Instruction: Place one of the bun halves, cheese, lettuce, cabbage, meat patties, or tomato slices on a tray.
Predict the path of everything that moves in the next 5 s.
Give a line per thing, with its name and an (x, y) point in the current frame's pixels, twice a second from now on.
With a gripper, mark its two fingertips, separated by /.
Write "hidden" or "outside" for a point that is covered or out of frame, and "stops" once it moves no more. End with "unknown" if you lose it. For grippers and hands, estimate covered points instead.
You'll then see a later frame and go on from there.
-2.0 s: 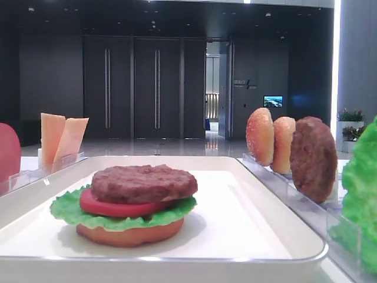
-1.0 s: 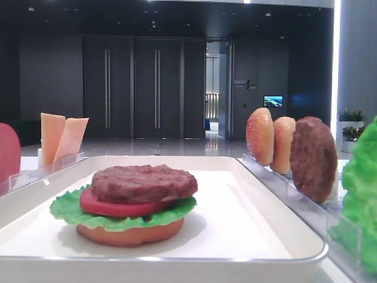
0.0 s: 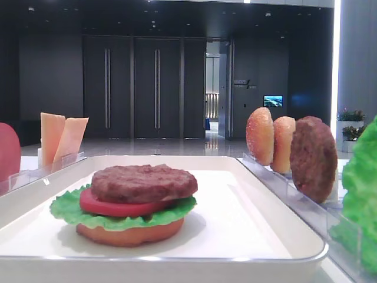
robot's left gripper: outside outside outside/(8, 37) outside/(23, 70) (2, 74)/(37, 77) (50, 96)/(85, 99) (67, 110)/(103, 112) (68, 114)/(103, 116) (67, 130)/(103, 132) (70, 131)/(100, 133) (74, 131)/(98, 133)

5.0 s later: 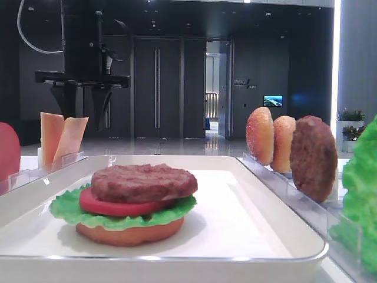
orange cheese slice: (69, 144) (70, 145) (71, 146) (72, 146) (72, 147) (72, 147) (72, 147) (73, 149) (78, 141) (83, 131) (89, 121)
robot's left gripper: (74, 131)/(98, 133) (76, 133)/(99, 133) (76, 137)/(99, 138) (78, 138)/(101, 139) (81, 138)/(102, 139) (81, 138)/(102, 139) (79, 140)/(100, 140) (84, 141)/(94, 141) (89, 141)/(91, 141) (89, 132)/(91, 132) (91, 105)/(93, 105)

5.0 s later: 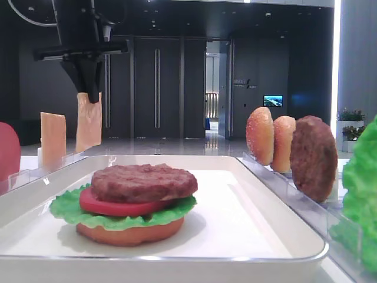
orange cheese slice: (89, 121) (88, 69) (99, 22) (113, 21) (124, 57) (155, 99) (157, 130) (150, 140) (140, 147) (131, 151) (125, 155)
robot's left gripper: (91, 105)/(93, 105) (90, 57)/(92, 57) outside (102, 1)/outside (119, 43)/(121, 41) (149, 79)/(151, 76) (150, 106)/(152, 103) (143, 117)/(145, 114) (130, 126)/(133, 124) (120, 135)/(122, 133) (111, 143)/(131, 127)

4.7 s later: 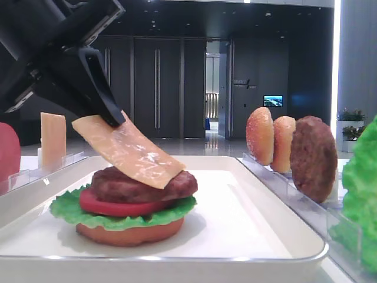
orange cheese slice: (128, 152) (123, 158) (119, 164) (119, 169) stops
robot's left gripper: (119, 136)/(123, 133) (106, 148)/(135, 125) (91, 158)/(132, 128) (64, 165)/(117, 133) outside/(46, 78) outside/(15, 71) outside outside stops

